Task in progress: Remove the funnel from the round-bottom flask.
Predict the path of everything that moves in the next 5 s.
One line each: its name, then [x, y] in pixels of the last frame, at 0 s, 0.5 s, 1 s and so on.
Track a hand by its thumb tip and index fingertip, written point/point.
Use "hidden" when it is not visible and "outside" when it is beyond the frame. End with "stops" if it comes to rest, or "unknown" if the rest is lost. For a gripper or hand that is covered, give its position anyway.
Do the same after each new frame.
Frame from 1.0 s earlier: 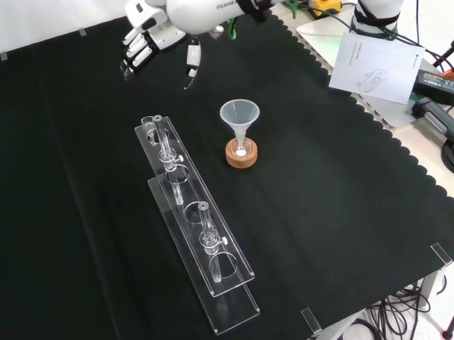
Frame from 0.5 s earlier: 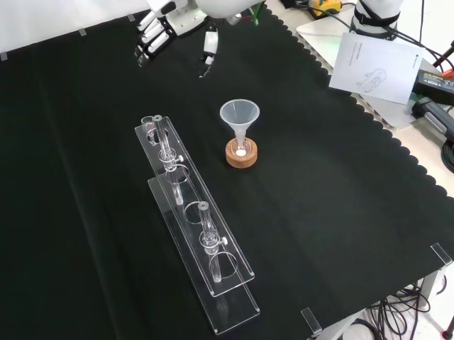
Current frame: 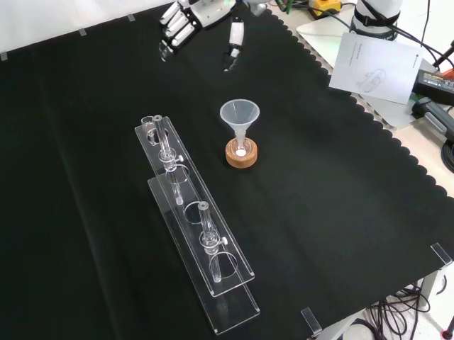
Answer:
white five-fingered robot hand: [226, 70]/[165, 59] [254, 75]/[190, 67] [270, 86]/[204, 82] [273, 99]/[207, 98] [276, 107]/[209, 108] [277, 113]/[211, 113] [273, 118]/[208, 118] [269, 121]/[206, 123] [264, 125]/[205, 126] [259, 129]/[203, 129] [253, 132]/[201, 131]

